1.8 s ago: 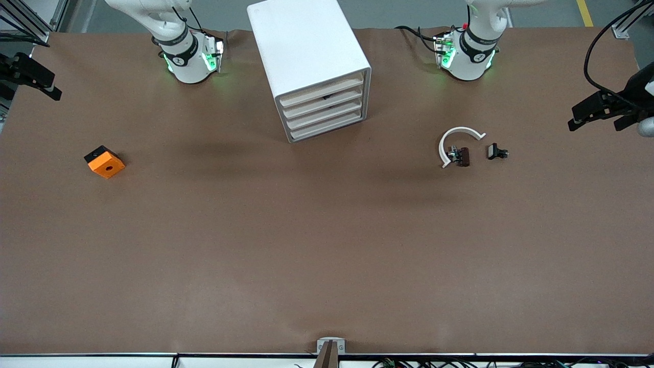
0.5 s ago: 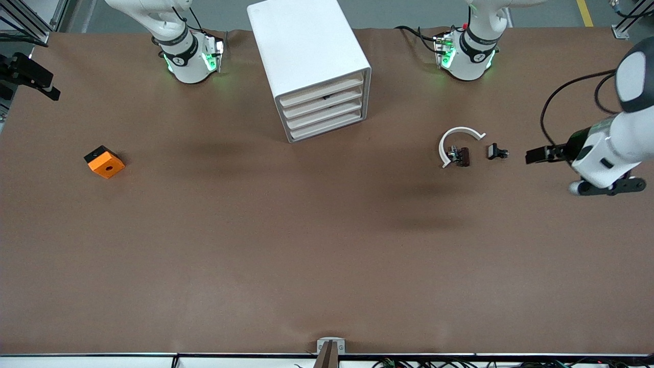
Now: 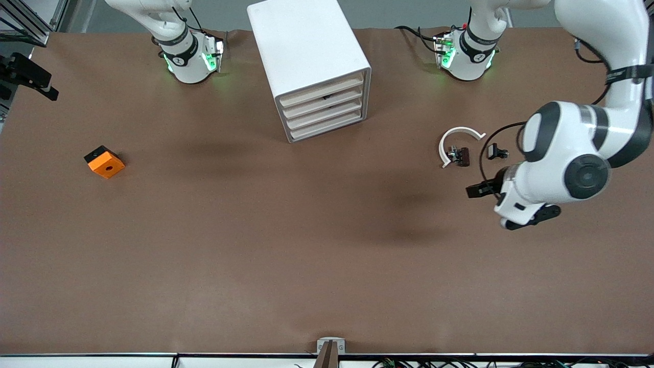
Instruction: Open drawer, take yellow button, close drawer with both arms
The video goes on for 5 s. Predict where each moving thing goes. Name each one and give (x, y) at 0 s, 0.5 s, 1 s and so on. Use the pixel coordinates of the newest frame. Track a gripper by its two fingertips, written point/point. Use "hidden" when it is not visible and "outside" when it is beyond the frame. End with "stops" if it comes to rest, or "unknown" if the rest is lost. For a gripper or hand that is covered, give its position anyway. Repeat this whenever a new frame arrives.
robot's left gripper: (471, 189)/(502, 179) (423, 189)/(445, 166) (406, 187)/(418, 159) (392, 163)/(398, 137) (379, 147)/(383, 127) (368, 124)/(371, 110) (362, 113)/(363, 100) (361, 99)/(361, 87) (357, 91)/(357, 80) (354, 83)/(353, 76) (352, 81)/(352, 78)
robot's right gripper: (11, 96)/(55, 97) (10, 96)/(55, 97) (7, 96)/(52, 97) (5, 96)/(50, 97) (2, 96)/(47, 98) (36, 133)/(76, 134) (43, 144)/(81, 146) (37, 143)/(78, 145) (43, 142)/(83, 147) stops

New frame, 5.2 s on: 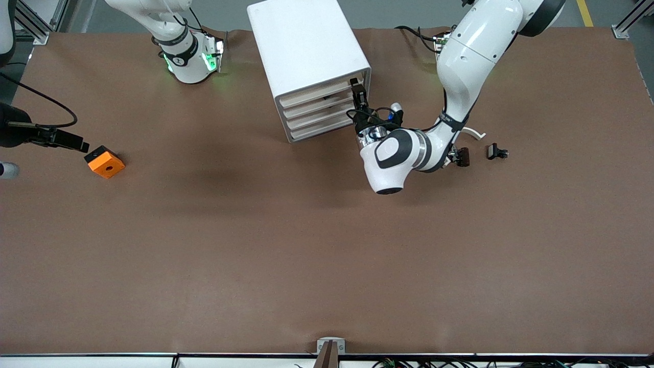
white drawer: (313, 63) (320, 79) (320, 79) (320, 79) (320, 79) (323, 85) (326, 93) (330, 100) stops
yellow button with black body: hidden (333, 87) (333, 87) (333, 87) (333, 87) (338, 93) (344, 100) (349, 107) stops
robot's left gripper: (353, 82)/(352, 79) (359, 96)/(359, 93) (366, 110)/(366, 107) (365, 113)/(365, 106) (355, 102)/(355, 95) (353, 96)/(353, 94) (362, 109)/(362, 107) (367, 118)/(367, 116) (369, 121)/(369, 118) (373, 133)/(375, 116) (382, 147)/(390, 123)
robot's right gripper: (49, 142)/(86, 148) (58, 141)/(93, 149) (99, 135)/(130, 150) (148, 131)/(177, 150) (152, 132)/(180, 152) (172, 131)/(200, 152) (188, 132)/(214, 154) (222, 134)/(247, 156) (273, 125)/(296, 148) (305, 105)/(327, 128) (318, 103)/(339, 125)

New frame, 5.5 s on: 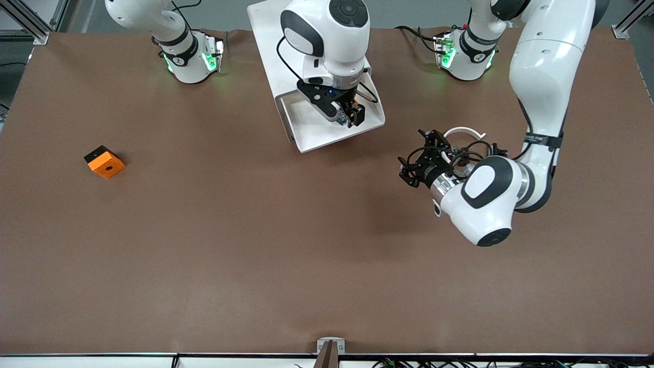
yellow button with black body: (346, 111) (346, 111) (346, 111) (346, 111) (346, 111) (349, 114) (312, 138) (237, 182) (156, 217) (120, 228) (120, 230)
robot's left gripper: (401, 157)/(420, 132) (421, 187)/(444, 165) (424, 213)/(447, 194) (429, 237)/(451, 217) (427, 245)/(449, 226) (424, 247)/(446, 229) (425, 247)/(446, 229) (410, 241)/(433, 224) (384, 217)/(410, 202) (352, 189)/(379, 174) (337, 169)/(364, 156)
robot's right gripper: (328, 105)/(350, 125) (336, 104)/(359, 122) (333, 110)/(357, 127) (332, 111)/(355, 128) (337, 117)/(350, 126) (337, 120)/(348, 127) (305, 137)/(318, 145) (225, 191)/(239, 197) (144, 228)/(158, 231) (105, 238)/(118, 242) (105, 238)/(116, 240)

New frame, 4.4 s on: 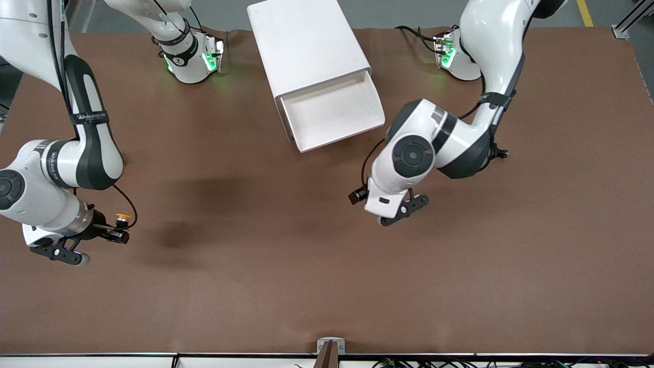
white drawer: (330, 101) (329, 100) (328, 98) (323, 87) (317, 74) (313, 63) stops
robot's left gripper: (357, 196)/(385, 181) (339, 172)/(366, 159) (326, 151)/(354, 140) (316, 132)/(343, 122) (310, 120)/(337, 110) (304, 110)/(330, 99) (303, 111)/(329, 99) (302, 110)/(328, 97) (316, 134)/(340, 118) (376, 187)/(398, 163) (447, 179)/(476, 158)
robot's right gripper: (110, 237)/(122, 241) (102, 238)/(113, 241) (112, 238)/(123, 240) (104, 238)/(124, 242) (71, 227)/(100, 229) (39, 194)/(76, 194) (11, 173)/(54, 175) (9, 145)/(53, 147) (8, 119)/(52, 124) (14, 100)/(58, 104) (24, 97)/(66, 100)

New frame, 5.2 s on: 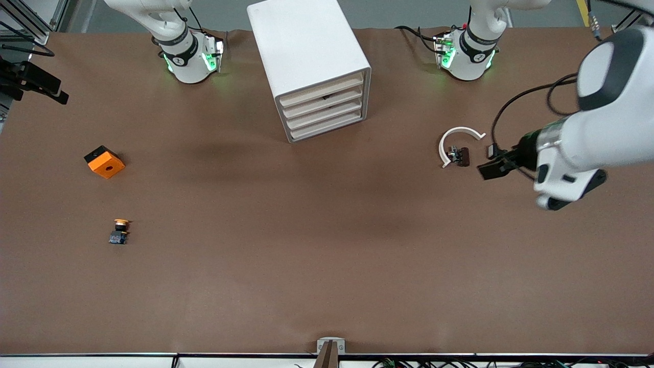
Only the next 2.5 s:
robot's left gripper: (478, 170)/(510, 152) (525, 135)/(564, 123) (555, 112)/(596, 106) (555, 104)/(594, 100) (566, 128)/(608, 124) (570, 129)/(613, 125)

